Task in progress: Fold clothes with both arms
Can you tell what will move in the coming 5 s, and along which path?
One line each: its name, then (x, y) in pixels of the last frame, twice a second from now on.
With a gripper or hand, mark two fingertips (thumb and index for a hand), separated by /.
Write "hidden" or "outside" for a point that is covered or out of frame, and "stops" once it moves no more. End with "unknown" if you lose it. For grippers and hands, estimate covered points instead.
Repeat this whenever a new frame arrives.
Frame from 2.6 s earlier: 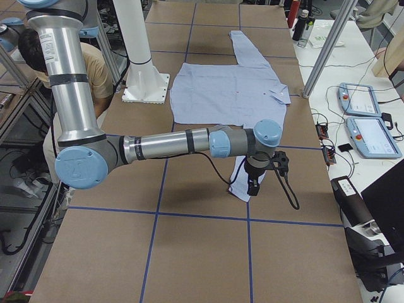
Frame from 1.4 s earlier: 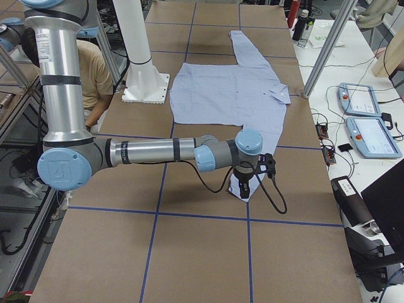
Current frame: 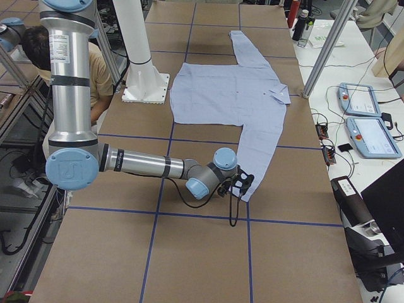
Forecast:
robot's left gripper: outside outside outside outside outside outside outside outside outside (249, 2)/(244, 6) (245, 19)/(244, 23)
robot's right gripper: (235, 178)/(226, 193) (237, 181)/(229, 194) (237, 180)/(230, 192) (235, 182)/(232, 187) (239, 162)/(238, 163) (248, 114)/(248, 115) (252, 84)/(252, 85) (252, 76)/(251, 77) (251, 71)/(248, 78) (252, 68)/(247, 79) (252, 83)/(246, 95)

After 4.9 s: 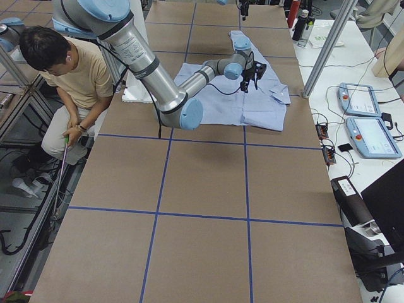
robot's left gripper: (246, 17)/(244, 22) (239, 24)/(241, 27) (235, 27)/(237, 29) (233, 31)/(235, 33) (233, 33)/(233, 34) (233, 34)/(233, 34) (249, 35)/(249, 35) (249, 58)/(249, 58) (246, 78)/(246, 78) (243, 87)/(244, 88) (241, 87)/(245, 87)
robot's right gripper: (253, 82)/(247, 93) (249, 88)/(241, 101) (249, 89)/(242, 102) (248, 90)/(240, 103) (247, 91)/(240, 103) (247, 90)/(241, 103) (246, 96)/(240, 109) (245, 102)/(239, 115) (244, 108)/(239, 121) stops

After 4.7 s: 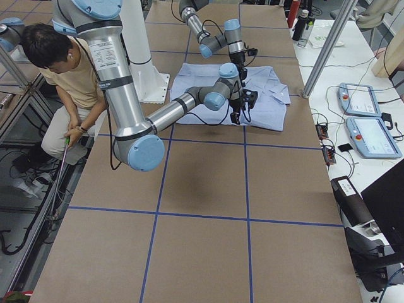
robot's left gripper: (242, 88)/(244, 89) (239, 84)/(245, 84) (234, 63)/(238, 61) (233, 56)/(237, 53) (232, 54)/(236, 51) (231, 53)/(235, 50) (231, 53)/(235, 50) (231, 53)/(235, 50) (229, 53)/(233, 50) (216, 46)/(219, 45) (198, 49)/(201, 50)
robot's right gripper: (244, 111)/(239, 124) (240, 106)/(234, 119) (216, 103)/(207, 115) (193, 110)/(181, 120) (184, 116)/(173, 125) (181, 115)/(171, 123) (180, 117)/(171, 124) (179, 118)/(172, 123) (176, 121)/(176, 121) (176, 120)/(176, 120) (178, 116)/(178, 116)

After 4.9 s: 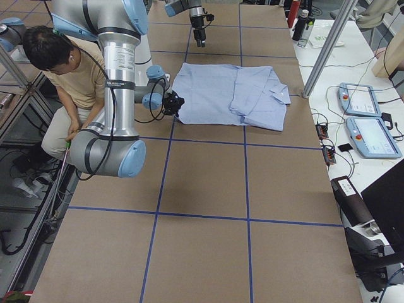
light blue shirt: (230, 96) (230, 96) (230, 96) (230, 96) (230, 96) (229, 95) (228, 94) (238, 94) (247, 94) (253, 94) (256, 95)
green-handled reacher stick: (59, 180) (59, 180) (59, 180) (59, 181) (59, 181) (59, 180) (59, 179) (73, 161) (83, 149) (81, 146) (81, 141)
human hand on the left: (74, 131)/(69, 136) (74, 132)/(69, 137) (74, 132)/(69, 138) (74, 133)/(69, 138) (74, 133)/(69, 138) (74, 133)/(69, 138) (74, 133)/(69, 138) (79, 128)/(74, 133) (81, 124)/(77, 130) (78, 122)/(73, 129) (77, 120)/(74, 130)
human hand on the right: (66, 140)/(70, 148) outside outside outside outside outside outside outside (76, 141)/(84, 150) (75, 141)/(82, 151) (74, 140)/(77, 149)
robot's left gripper: (200, 48)/(204, 48) (187, 56)/(191, 58) (185, 62)/(188, 65) (183, 65)/(185, 67) (184, 66)/(184, 66) (183, 63)/(183, 63) (182, 53)/(182, 53) (204, 46)/(204, 46) (237, 43)/(237, 43) (256, 45)/(256, 45) (264, 52)/(265, 52)
robot's right gripper: (178, 116)/(178, 117) (180, 115)/(180, 115) (180, 116)/(180, 116) (181, 116)/(181, 116) (181, 116)/(181, 116) (181, 116)/(181, 116) (182, 108)/(182, 108) (199, 99)/(199, 99) (233, 96)/(233, 96) (262, 100)/(262, 100) (277, 106)/(277, 106)

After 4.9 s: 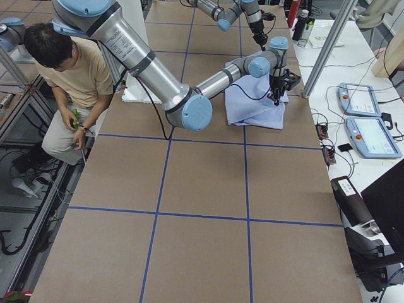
light blue shirt: (256, 95) (255, 96) (255, 96) (255, 97) (255, 97) (255, 97) (255, 97) (255, 97) (251, 97) (236, 100) (217, 104)
human hand on the left: (78, 120)/(74, 129) (76, 122)/(72, 131) (74, 124)/(70, 132) (73, 125)/(69, 133) (73, 125)/(69, 133) (72, 124)/(67, 132) (69, 123)/(63, 130) (68, 122)/(60, 130) (72, 122)/(65, 133) (72, 124)/(64, 135) (70, 127)/(62, 137)
human hand on the right: (74, 140)/(77, 150) (72, 137)/(75, 147) (71, 135)/(72, 144) (71, 131)/(71, 140) (73, 126)/(71, 135) (70, 124)/(67, 134) (66, 124)/(62, 136) (63, 125)/(57, 139) (68, 126)/(59, 141) stops
robot's left gripper: (263, 51)/(264, 51) (270, 57)/(270, 57) (268, 59)/(271, 60) (267, 55)/(271, 57) (265, 54)/(269, 55) (265, 54)/(269, 55) (265, 54)/(269, 55) (265, 54)/(269, 55) (265, 53)/(269, 54) (262, 52)/(265, 52) (254, 51)/(257, 52)
robot's right gripper: (276, 105)/(276, 105) (275, 115)/(275, 115) (275, 118)/(274, 118) (276, 108)/(269, 115) (248, 114)/(239, 123) (240, 118)/(231, 127) (237, 120)/(229, 127) (230, 123)/(230, 123) (224, 119)/(224, 119) (194, 106)/(194, 106) (158, 100)/(157, 101)

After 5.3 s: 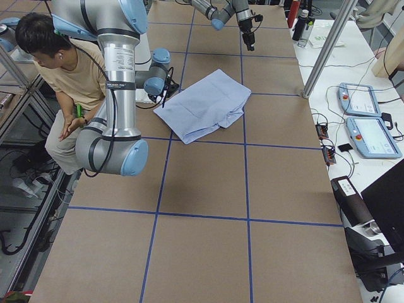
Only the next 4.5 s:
light blue shirt: (205, 106) (205, 106) (205, 106) (205, 106) (205, 106) (206, 105) (208, 103) (210, 101) (220, 97) (231, 92)
human hand on the left: (69, 128)/(61, 138) (75, 125)/(69, 136) (76, 124)/(72, 133) (70, 123)/(63, 132) (63, 123)/(55, 131) (65, 123)/(57, 131) (72, 122)/(65, 131) (79, 121)/(74, 131) (78, 120)/(73, 129) (77, 119)/(71, 128)
human hand on the right: (68, 127)/(61, 140) (64, 123)/(58, 137) (61, 121)/(55, 136) (60, 123)/(54, 138) (59, 125)/(53, 139) (61, 126)/(56, 141) (66, 127)/(61, 143) (71, 129)/(66, 144) (71, 128)/(65, 142) (69, 126)/(63, 140)
robot's left gripper: (249, 51)/(252, 52) (230, 62)/(233, 63) (217, 71)/(221, 72) (215, 69)/(218, 70) (214, 71)/(216, 72) (214, 73)/(217, 74) (216, 73)/(218, 74) (229, 68)/(229, 68) (256, 67)/(256, 67) (273, 67)/(273, 68)
robot's right gripper: (163, 96)/(157, 102) (199, 89)/(188, 100) (218, 92)/(207, 103) (220, 93)/(209, 104) (220, 93)/(210, 104) (220, 93)/(209, 104) (220, 93)/(209, 104) (218, 94)/(207, 104) (217, 96)/(206, 106) (212, 96)/(202, 106)

